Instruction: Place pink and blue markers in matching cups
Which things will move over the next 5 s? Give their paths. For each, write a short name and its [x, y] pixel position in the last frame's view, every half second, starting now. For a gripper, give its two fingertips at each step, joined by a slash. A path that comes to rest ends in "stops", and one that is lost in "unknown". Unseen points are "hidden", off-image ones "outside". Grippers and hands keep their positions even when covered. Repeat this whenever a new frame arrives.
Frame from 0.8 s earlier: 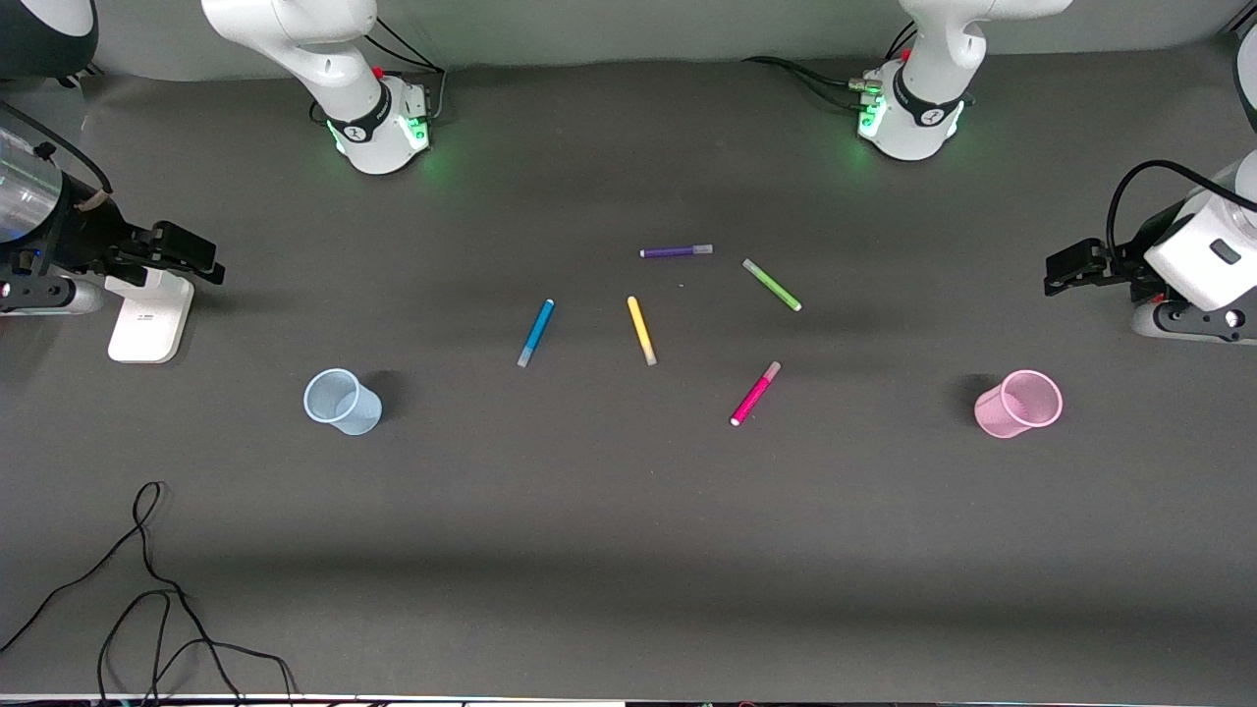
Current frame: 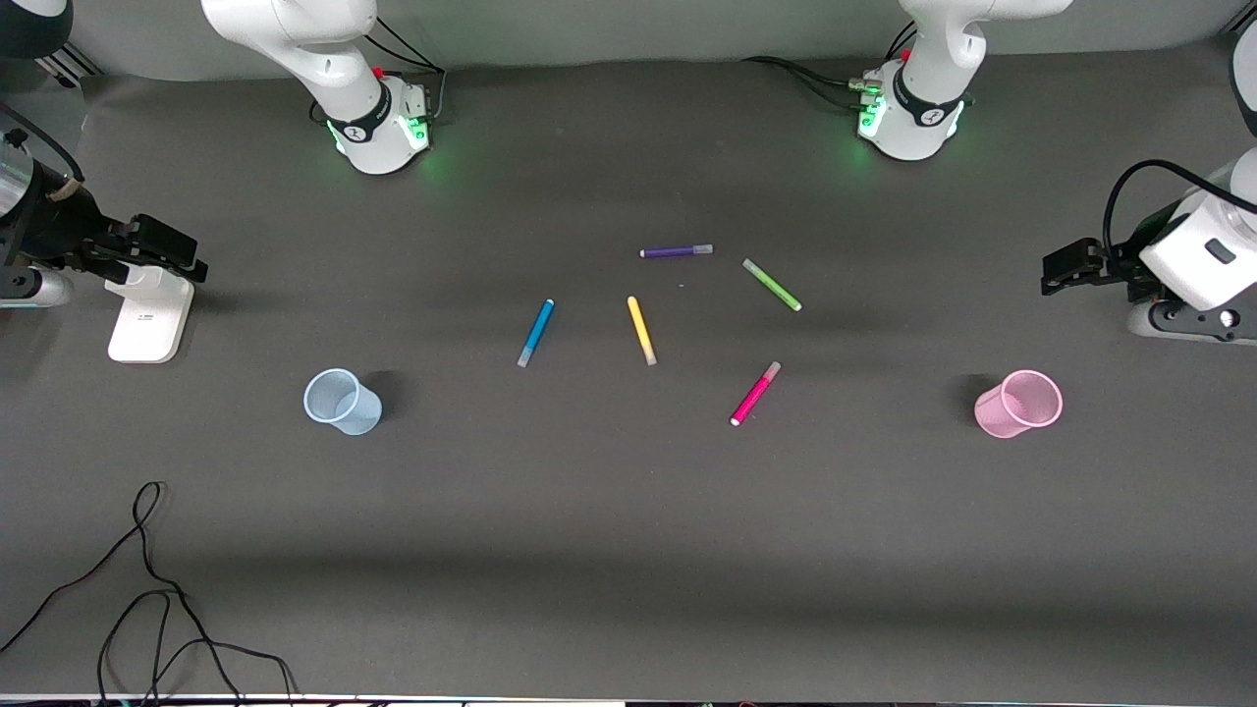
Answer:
blue marker: [536, 332] [536, 332] [536, 332] [536, 332] [536, 332] [536, 332] [536, 332] [527, 328] [510, 321] [493, 314] [431, 335]
pink marker: [754, 393] [754, 393] [754, 393] [754, 393] [754, 393] [754, 393] [754, 393] [755, 394] [756, 397] [758, 400] [834, 398]
robot's left gripper: [1046, 289]/[1126, 295] [1006, 287]/[1085, 299] [896, 273]/[971, 299] [817, 266]/[882, 302] [771, 300]/[826, 335] [760, 327]/[806, 360] [756, 345]/[797, 377] [757, 355]/[796, 385] [760, 359]/[791, 381] [768, 366]/[781, 375] [774, 374]/[782, 378]
robot's right gripper: [131, 278]/[203, 276] [167, 280]/[236, 280] [328, 238]/[396, 249] [385, 245]/[450, 265] [401, 293]/[457, 319] [453, 328]/[501, 352] [493, 345]/[534, 364] [508, 343]/[537, 357] [520, 348]/[528, 352] [492, 346]/[501, 350] [328, 289]/[338, 295]

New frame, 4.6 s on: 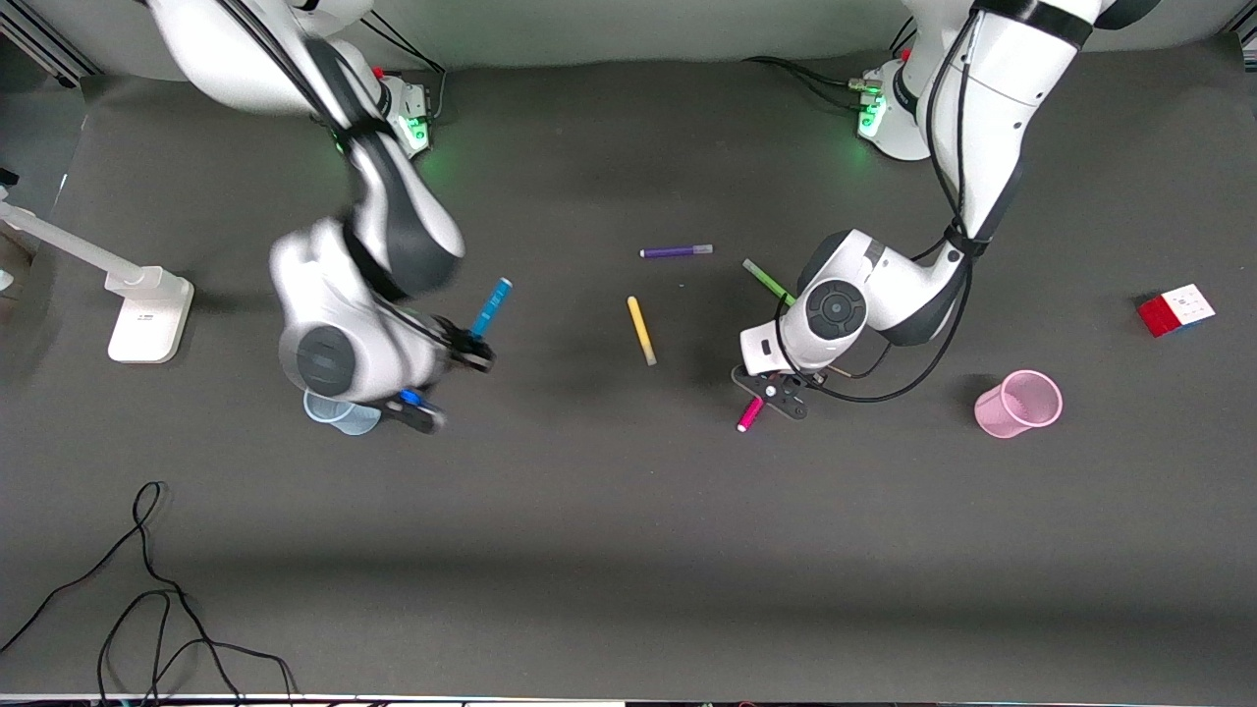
blue marker: [489, 312] [417, 340] [345, 368] [272, 396] [302, 420] [306, 415] [308, 412] [316, 409] [328, 407] stops
pink marker: [758, 401] [852, 397] [947, 394] [1041, 391] [1122, 377] [1083, 373] [1050, 375] [1035, 382] [1026, 385] stops
robot's left gripper: [771, 369]/[779, 374] [780, 374]/[788, 378] [875, 352]/[886, 356] [1030, 338]/[1042, 338] [1110, 324]/[1122, 324] [1093, 308]/[1105, 308] [1049, 329]/[1059, 329] [1049, 331]/[1059, 331] [1037, 330]/[1048, 331] [1029, 338]/[1069, 341] [1041, 353]/[1107, 358]
robot's right gripper: [471, 338]/[480, 342] [290, 294]/[300, 299] [221, 356]/[232, 360] [246, 425]/[256, 429] [273, 440]/[281, 445] [265, 432]/[273, 438] [287, 423]/[294, 429] [281, 418]/[296, 429] [247, 392]/[292, 424] [176, 343]/[233, 365] [141, 321]/[201, 342]

